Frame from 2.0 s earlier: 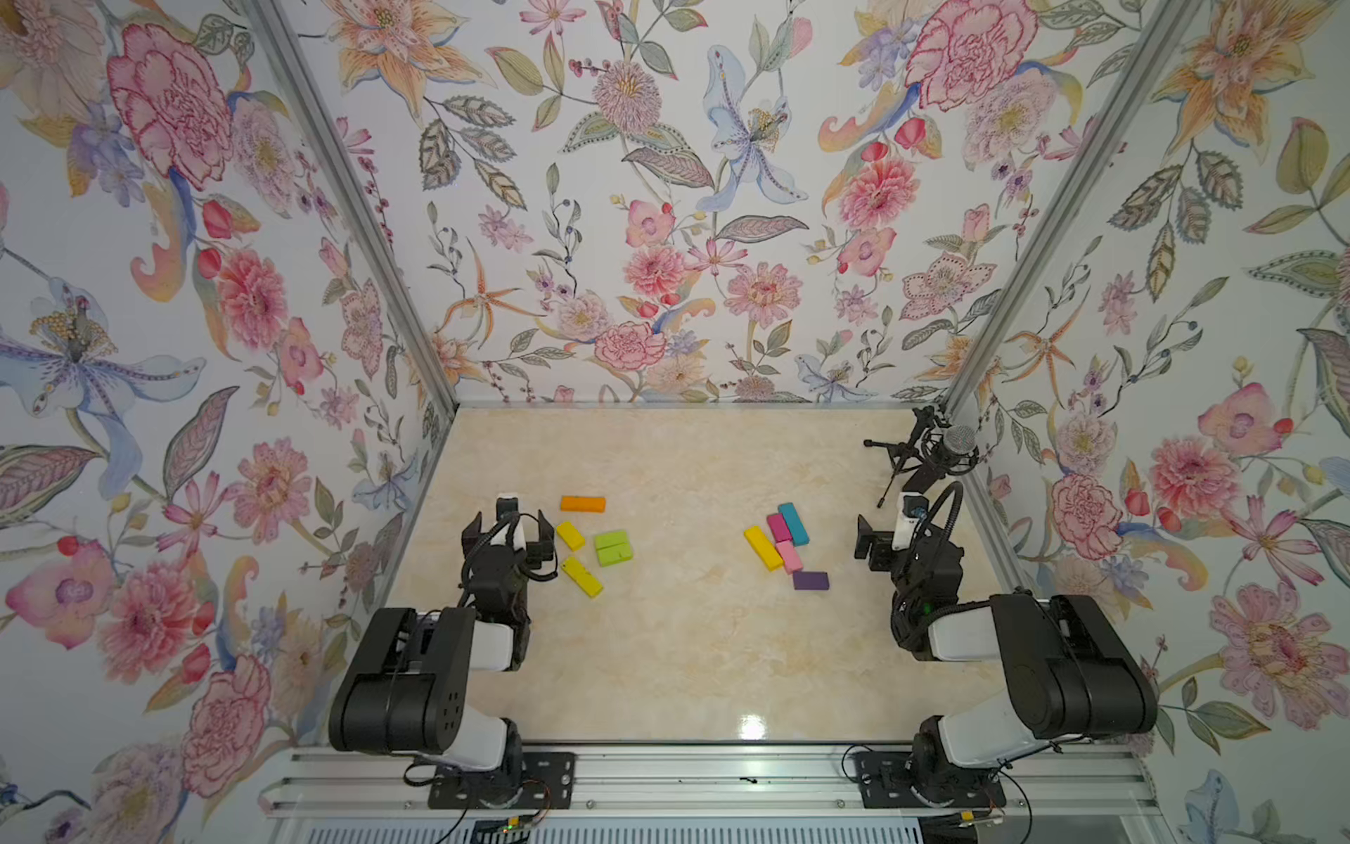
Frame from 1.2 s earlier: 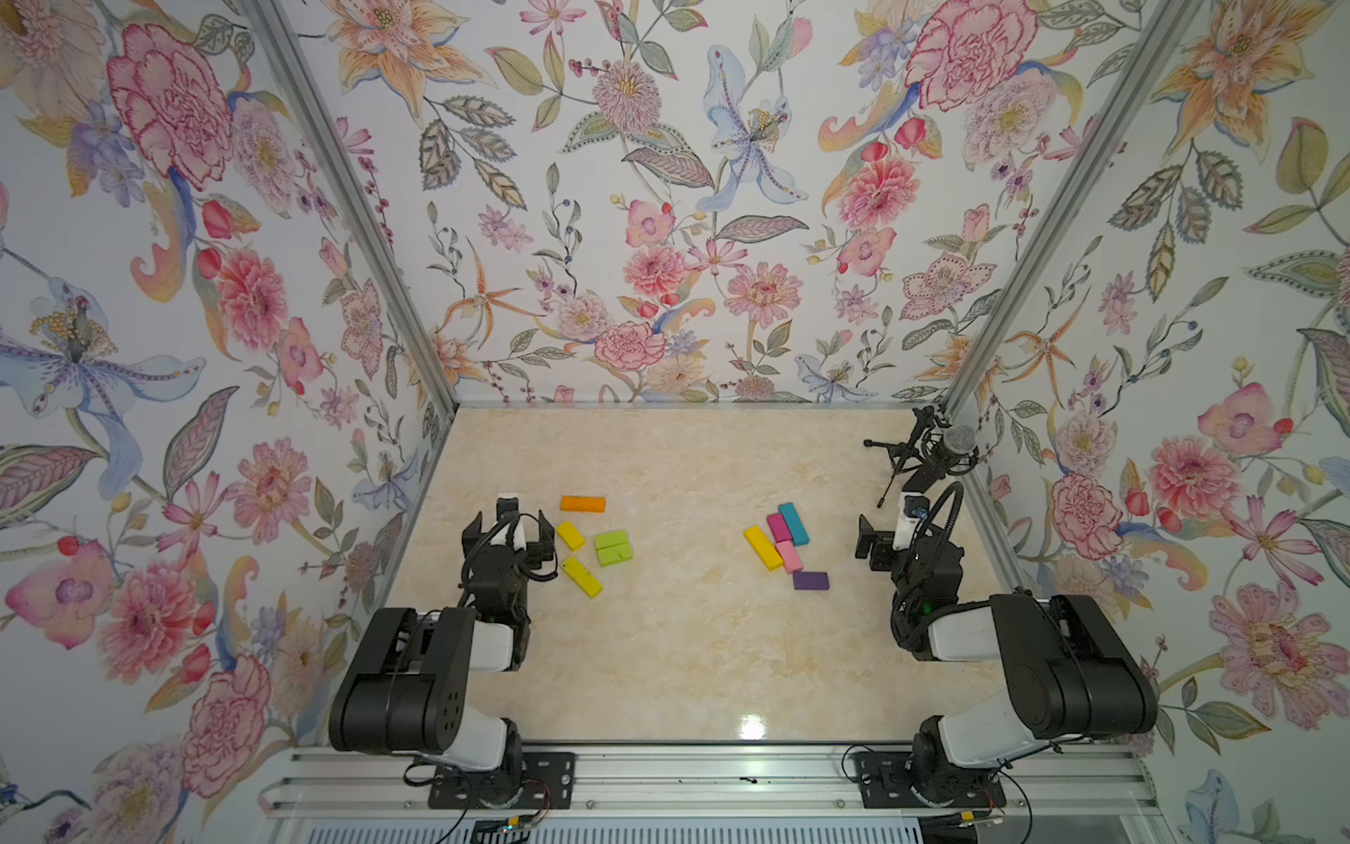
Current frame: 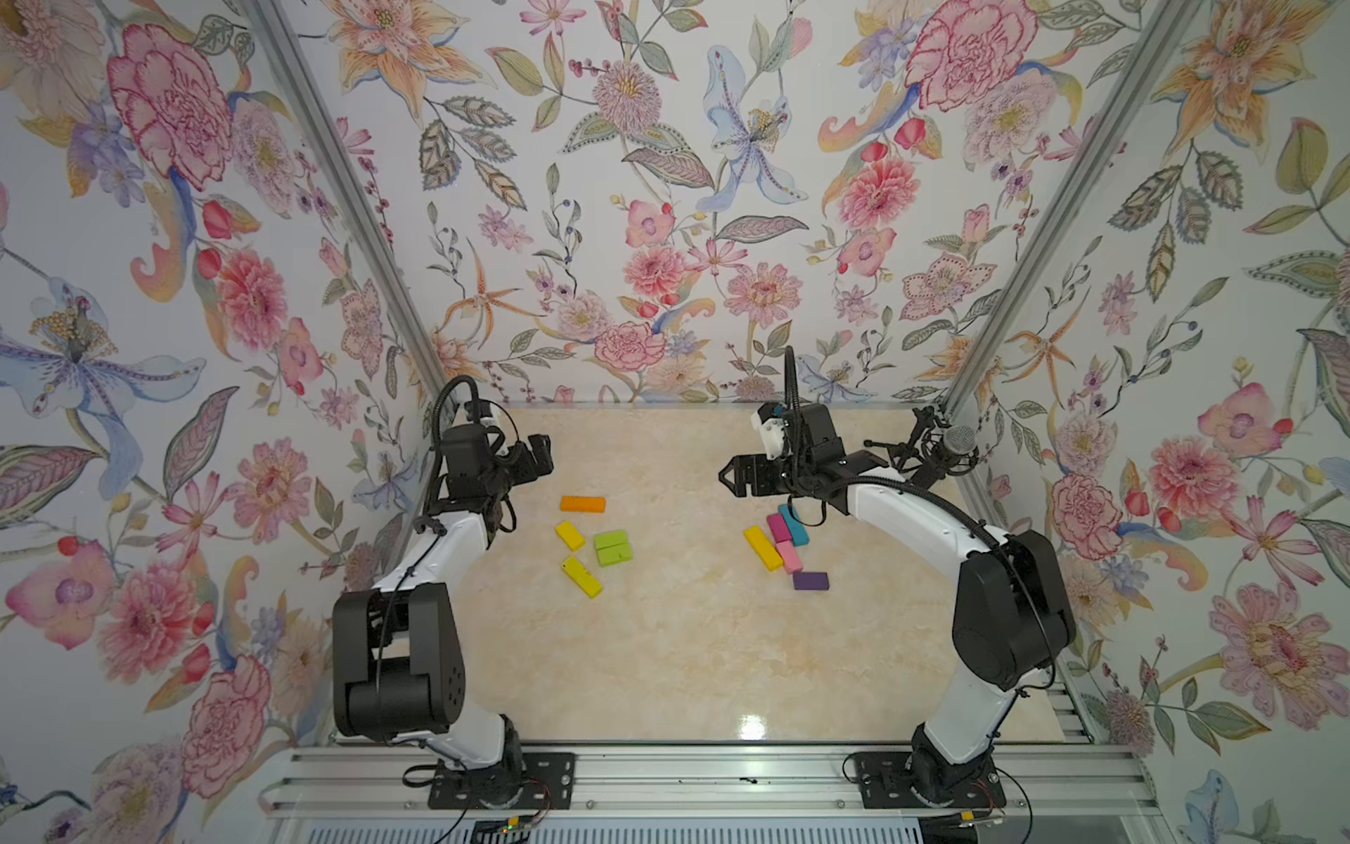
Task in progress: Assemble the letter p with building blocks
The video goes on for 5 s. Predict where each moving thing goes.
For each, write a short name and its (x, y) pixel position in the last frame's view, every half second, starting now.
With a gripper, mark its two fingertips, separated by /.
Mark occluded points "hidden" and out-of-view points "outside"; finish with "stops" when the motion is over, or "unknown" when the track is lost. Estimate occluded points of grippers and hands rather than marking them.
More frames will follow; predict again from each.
orange block: (582, 504) (582, 504) (582, 504) (583, 504) (586, 504) (601, 504) (635, 509) stops
robot's left gripper: (502, 451)/(548, 439) (542, 475)/(566, 460) (541, 488)/(568, 473) (558, 496)/(582, 484) (564, 500)/(584, 489) (584, 502)/(601, 494) (615, 507)/(630, 500) (612, 503)/(638, 491) (574, 481)/(612, 471) (578, 507)/(611, 501) (557, 525)/(597, 514)
robot's right gripper: (721, 477)/(760, 473) (632, 509)/(665, 503) (613, 496)/(640, 495) (604, 499)/(628, 501) (595, 500)/(618, 505) (605, 509)/(627, 516) (635, 512)/(658, 520) (645, 513)/(669, 520) (639, 523)/(667, 526) (610, 568)/(641, 567) (607, 547)/(644, 540)

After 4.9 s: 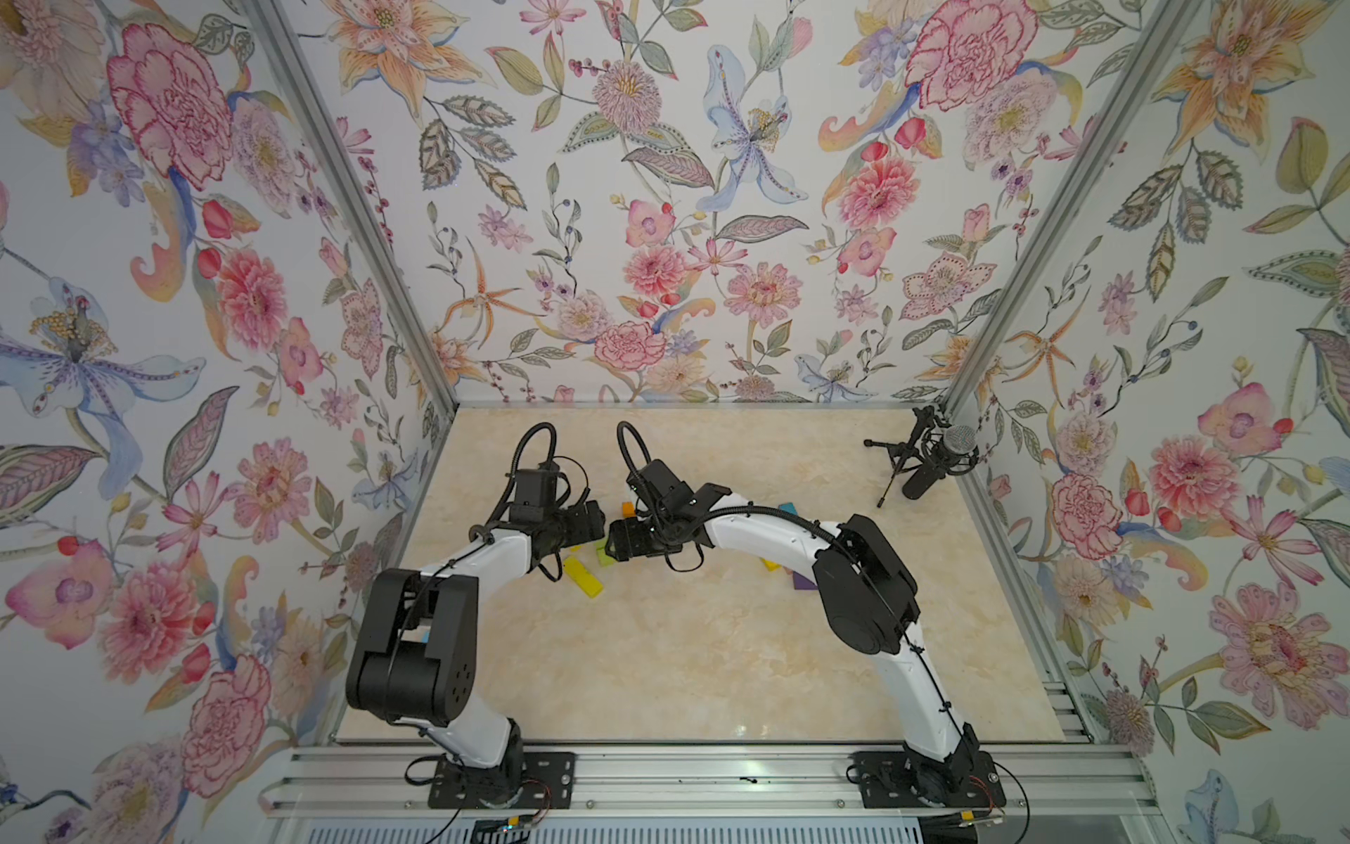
lime green block: (614, 555) hidden hidden hidden hidden hidden hidden hidden (667, 555) stops
robot's left gripper: (563, 528)/(603, 518) (524, 502)/(568, 483) (514, 497)/(558, 477) (520, 503)/(560, 485) (537, 535)/(571, 514) (540, 534)/(572, 512) (564, 530)/(590, 511) (569, 535)/(593, 514) (569, 538)/(593, 517) (590, 534)/(615, 522) (635, 551)/(637, 551)
robot's right gripper: (607, 551)/(643, 546) (602, 550)/(640, 537) (594, 556)/(632, 543) (596, 563)/(631, 549) (602, 561)/(631, 549) (614, 569)/(640, 553) (658, 562)/(679, 542) (660, 568)/(669, 540) (662, 545)/(663, 513) (673, 542)/(681, 538) (682, 562)/(683, 562)

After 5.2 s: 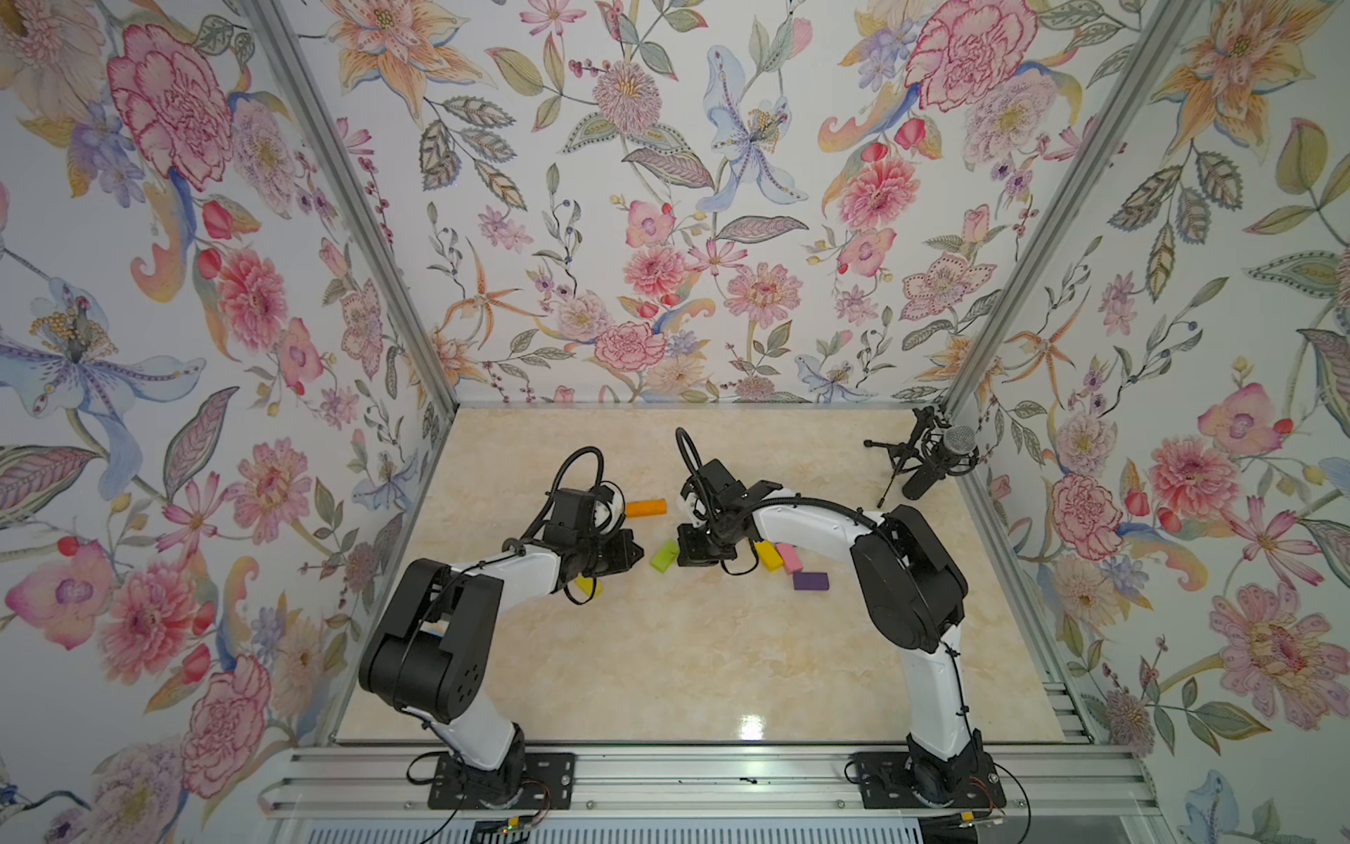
lime green block: (667, 555) (667, 554) (666, 553) (663, 552) (662, 551) (664, 545) (668, 535) stops
robot's right gripper: (680, 562)/(681, 562) (680, 553)/(682, 554) (674, 546)/(675, 546) (675, 556)/(676, 556) (674, 560)/(675, 560) (675, 550)/(676, 550) (678, 543)/(679, 543) (678, 539)/(679, 539) stops

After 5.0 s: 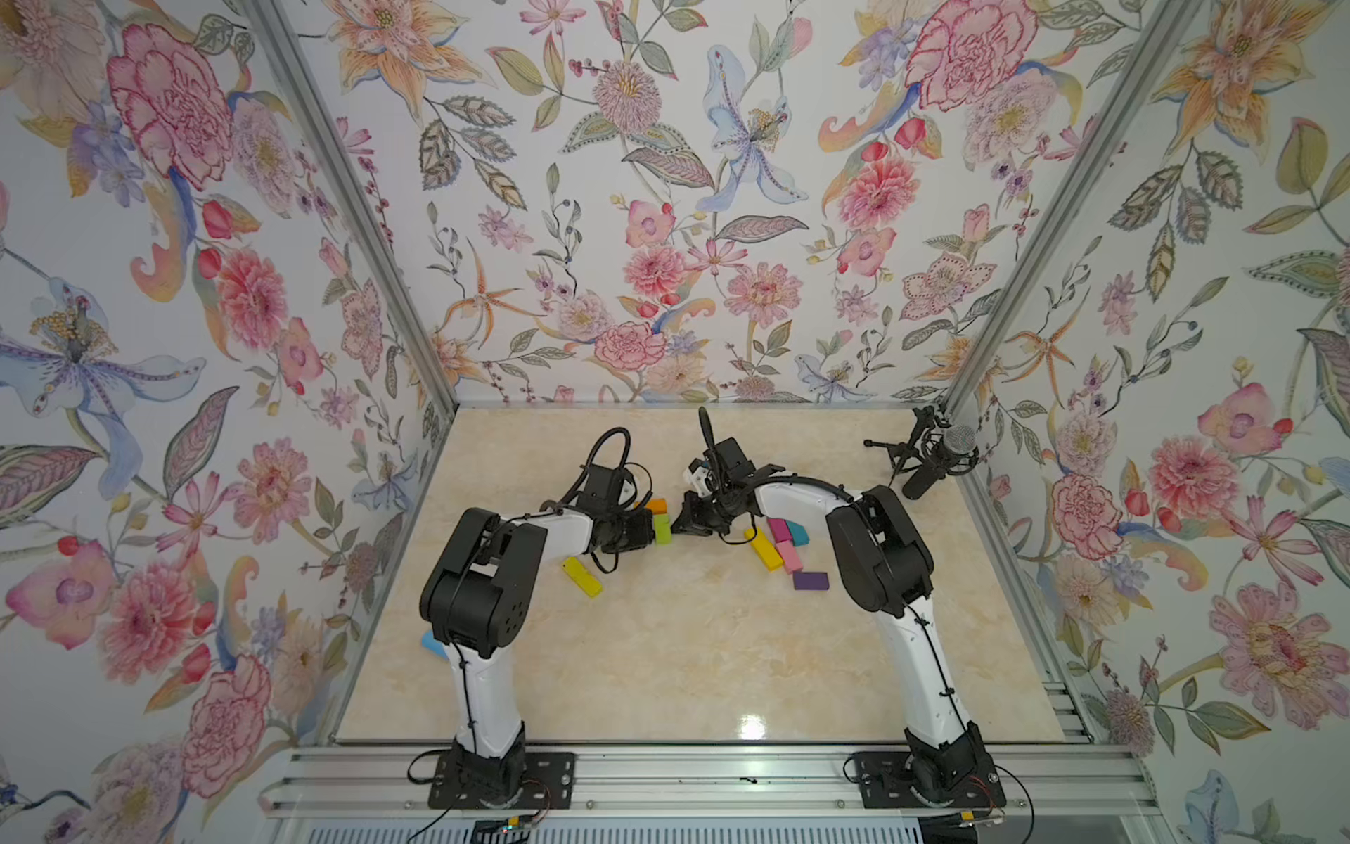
robot's left gripper: (653, 535)/(653, 535) (653, 533)/(653, 533) (640, 532)/(653, 529) (590, 508)/(611, 504) (572, 528)/(593, 521) (588, 534)/(595, 532) (594, 539)/(596, 538) stops
robot's right gripper: (672, 530)/(673, 531) (671, 529)/(672, 529) (672, 529)/(673, 529) (686, 530)/(691, 532) (621, 536)/(631, 536) (625, 555)/(626, 555) (624, 557)/(625, 557) (630, 545)/(631, 545) stops

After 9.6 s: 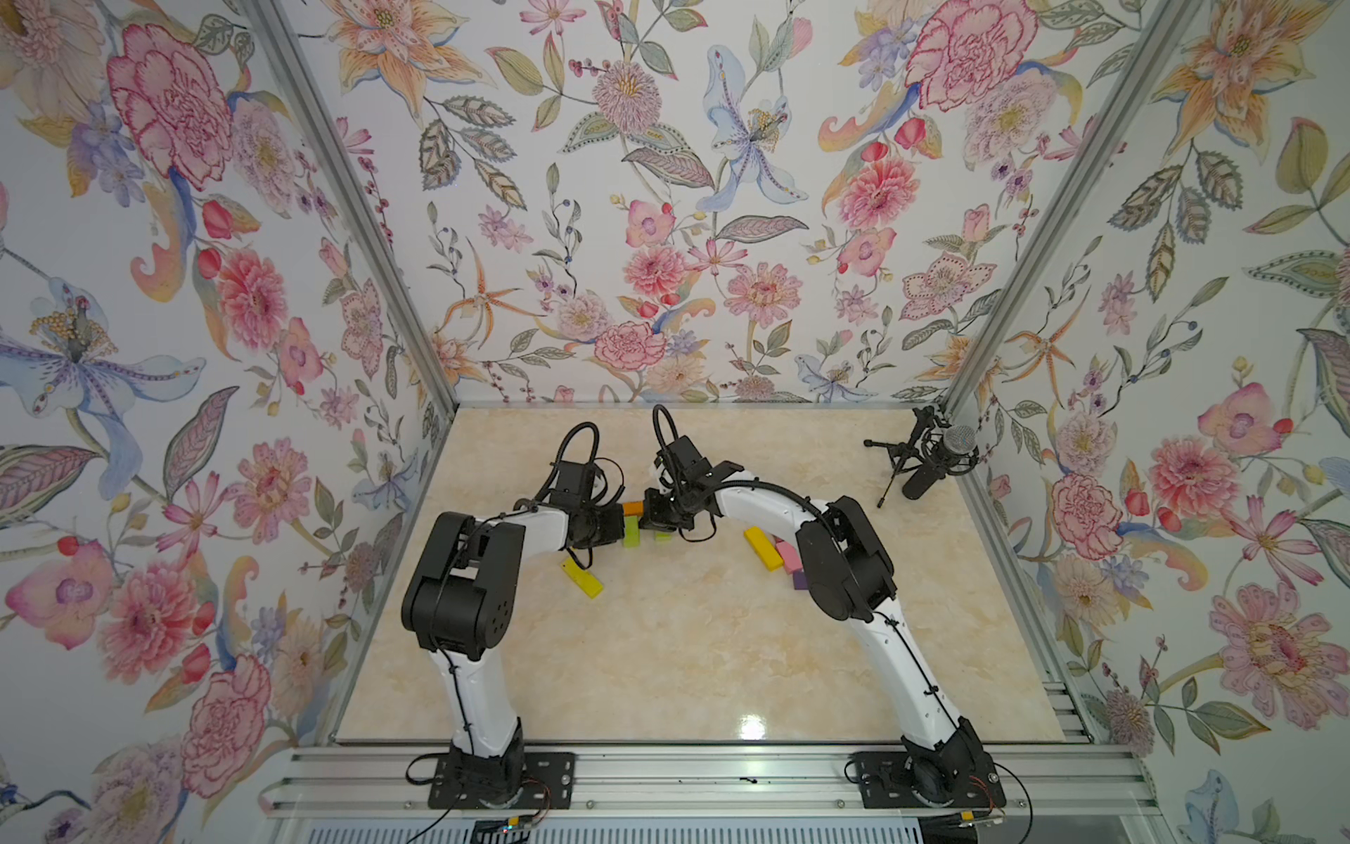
robot's left gripper: (621, 529)/(622, 529) (615, 517)/(616, 517) (605, 528)/(606, 528) (604, 552)/(605, 552) (615, 561)/(615, 560) (620, 555)/(621, 554) (625, 549)/(626, 549) (622, 550)/(623, 550) (575, 521)/(599, 516) (517, 539)/(553, 513) (514, 547)/(543, 515)
robot's right gripper: (640, 525)/(641, 525) (643, 525)/(644, 525) (643, 527)/(644, 527) (637, 548)/(638, 548) (640, 554)/(642, 554) (641, 551)/(642, 551) (640, 547)/(641, 547) (640, 547)/(641, 547) (615, 547)/(641, 543) (580, 567)/(613, 534) (578, 549)/(611, 515)

